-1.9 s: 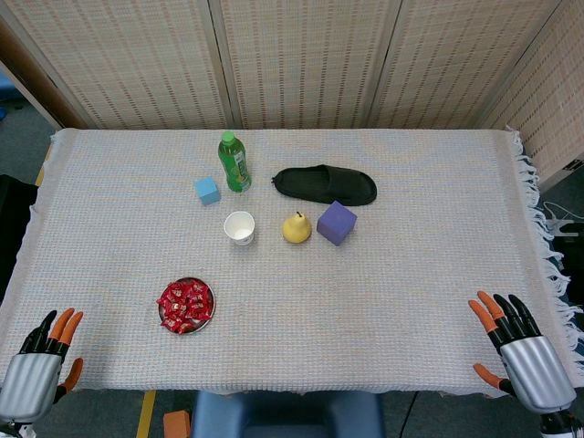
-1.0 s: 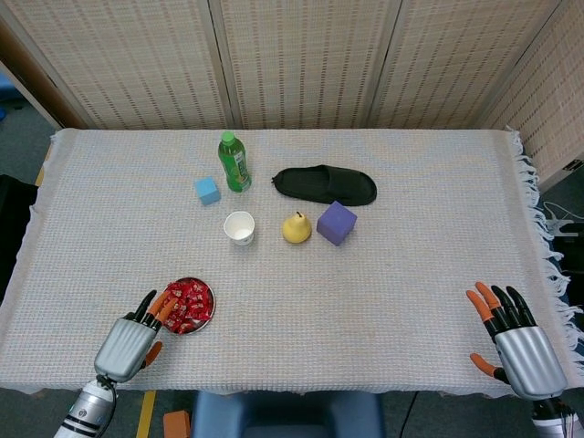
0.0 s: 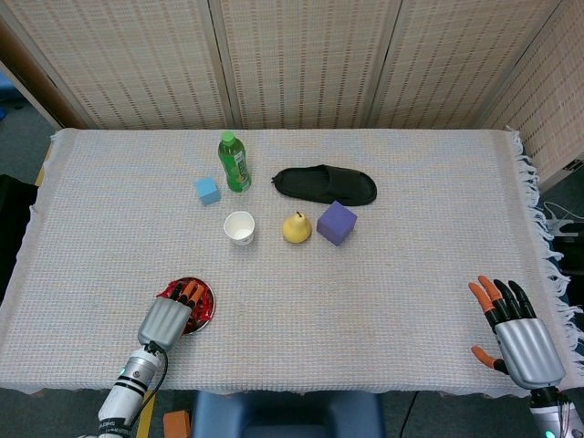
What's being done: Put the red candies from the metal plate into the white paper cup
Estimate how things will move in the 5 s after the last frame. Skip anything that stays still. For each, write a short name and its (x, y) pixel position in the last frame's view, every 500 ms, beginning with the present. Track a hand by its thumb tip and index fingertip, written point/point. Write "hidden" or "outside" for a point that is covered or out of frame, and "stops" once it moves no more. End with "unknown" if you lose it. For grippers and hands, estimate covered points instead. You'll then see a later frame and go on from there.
red wrapped candy: (187, 326) (194, 328) (203, 357) stops
left robot hand: (187, 322)/(203, 287) (191, 319)/(198, 299) (190, 318)/(197, 302) (187, 320)/(196, 297) (188, 307)/(195, 284) (209, 276)/(214, 256) (235, 252)/(242, 232) (250, 231)/(257, 211) (248, 232)/(261, 205) (226, 287)/(244, 256) (188, 361)/(207, 331)
right robot hand: (473, 349)/(470, 285) (474, 349)/(471, 284) (474, 349)/(472, 285) (474, 349)/(471, 285) (474, 349)/(472, 284) (478, 344)/(478, 279) (483, 339)/(484, 274) (485, 338)/(489, 272) (485, 338)/(488, 273) (483, 342)/(484, 277) (477, 350)/(474, 285)

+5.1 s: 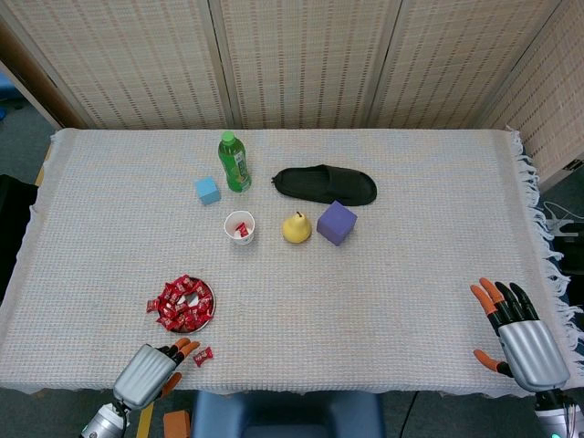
left robot hand: (180, 374)/(199, 344) (189, 375)/(207, 349) (201, 370)/(214, 349) (200, 369)/(208, 351) (193, 367)/(201, 352) (188, 351)/(193, 337) (221, 283)/(224, 266) (247, 238)/(252, 221) (254, 220)/(261, 201) (250, 237)/(262, 212) (232, 276)/(247, 246)
right robot hand: (475, 352)/(472, 287) (472, 354)/(467, 289) (474, 355)/(469, 290) (474, 354)/(471, 289) (472, 355)/(467, 291) (470, 354)/(464, 290) (476, 345)/(475, 280) (481, 335)/(483, 270) (485, 332)/(489, 267) (480, 336)/(482, 271) (475, 345)/(475, 279)

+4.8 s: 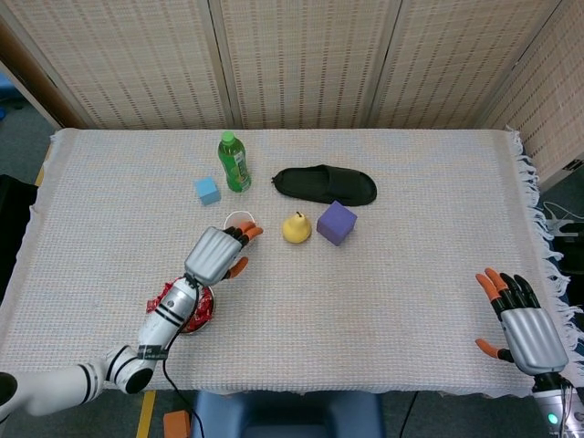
red wrapped candy: (155, 305) (155, 305) (155, 305) (155, 305) (155, 305) hidden hidden (155, 305) (154, 304) (139, 307) (128, 309)
red wrapped candy: (191, 321) (191, 321) (191, 321) hidden (191, 323) (191, 323) (191, 323) (191, 323) (190, 324) (194, 335) (195, 339)
red wrapped candy: hidden hidden (181, 282) (181, 282) (178, 285) (178, 285) (178, 285) (176, 285) (170, 287) (163, 288) (162, 288)
left robot hand: (246, 259)/(262, 230) (210, 302)/(226, 269) (182, 336)/(198, 301) (189, 332)/(200, 308) (186, 331)/(191, 314) (185, 324)/(191, 305) (188, 319)/(200, 292) (193, 318)/(209, 283) (190, 318)/(200, 292) (189, 319)/(195, 301) (187, 319)/(193, 301)
right robot hand: (476, 340)/(477, 276) (474, 351)/(471, 285) (472, 360)/(467, 293) (474, 360)/(469, 294) (474, 359)/(470, 293) (472, 359)/(468, 293) stops

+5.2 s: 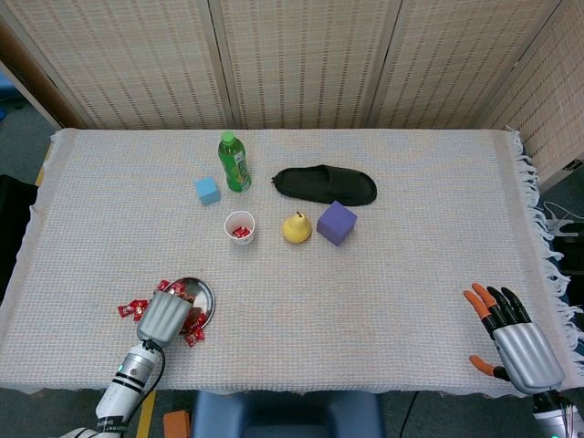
red wrapped candy: hidden (206, 276) (234, 251) (253, 226) (248, 225) stops
left robot hand: (186, 318)/(193, 299) (203, 284)/(208, 267) (234, 251)/(240, 235) (253, 226)/(260, 209) (248, 221)/(252, 202) (244, 230)/(255, 208) (209, 295)/(224, 259) (177, 334)/(193, 293) (169, 331)/(182, 295) (171, 329)/(184, 300) (173, 329)/(181, 308)
right robot hand: (470, 358)/(464, 292) (473, 352)/(469, 287) (478, 342)/(478, 277) (483, 337)/(486, 271) (483, 337)/(487, 271) (479, 340)/(481, 274) (466, 356)/(459, 290) (460, 368)/(448, 303) stops

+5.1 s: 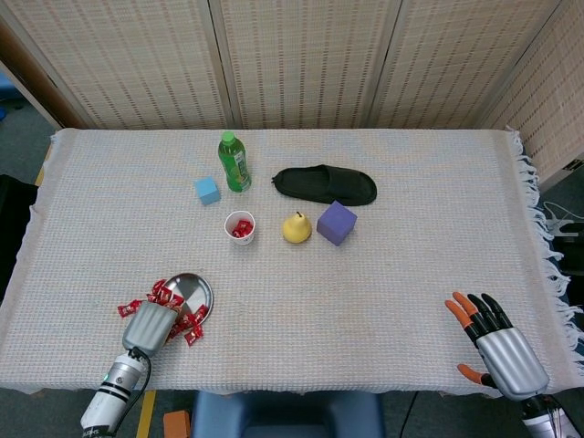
left robot hand: (173, 328)/(180, 309) (172, 328)/(177, 309) (193, 306)/(197, 288) (229, 264)/(234, 245) (245, 233)/(249, 215) (248, 226)/(257, 203) (233, 266)/(249, 235) (196, 322)/(210, 292) (167, 350)/(178, 327) (170, 347)/(181, 326) (175, 345)/(184, 324)
right robot hand: (459, 366)/(446, 302) (459, 366)/(445, 301) (460, 360)/(449, 296) (468, 351)/(462, 286) (474, 343)/(473, 277) (476, 341)/(475, 276) (472, 348)/(467, 283) (464, 358)/(454, 293) (458, 364)/(445, 301) stops

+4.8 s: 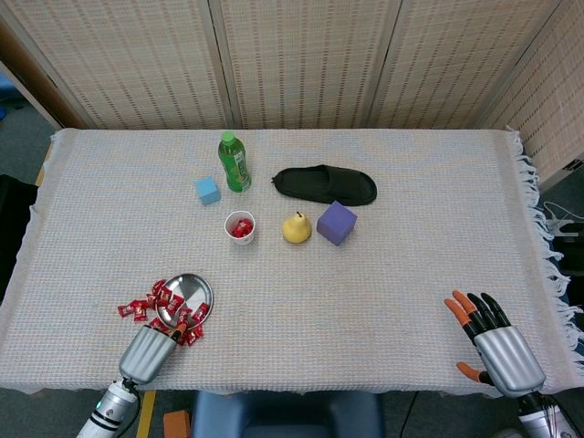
red wrapped candy: (182, 337) (181, 337) (192, 305) (227, 250) (243, 224) stops
left robot hand: (174, 346)/(185, 324) (175, 343)/(183, 324) (188, 309)/(191, 291) (224, 254)/(226, 235) (238, 229)/(242, 209) (240, 240)/(249, 215) (235, 296)/(250, 269) (196, 362)/(211, 336) (191, 354)/(203, 328) (194, 348)/(204, 325) (193, 349)/(199, 330)
right robot hand: (458, 364)/(445, 300) (458, 364)/(445, 300) (461, 360)/(450, 296) (467, 348)/(461, 284) (472, 342)/(469, 277) (471, 344)/(467, 280) (465, 355)/(457, 290) (456, 367)/(442, 303) stops

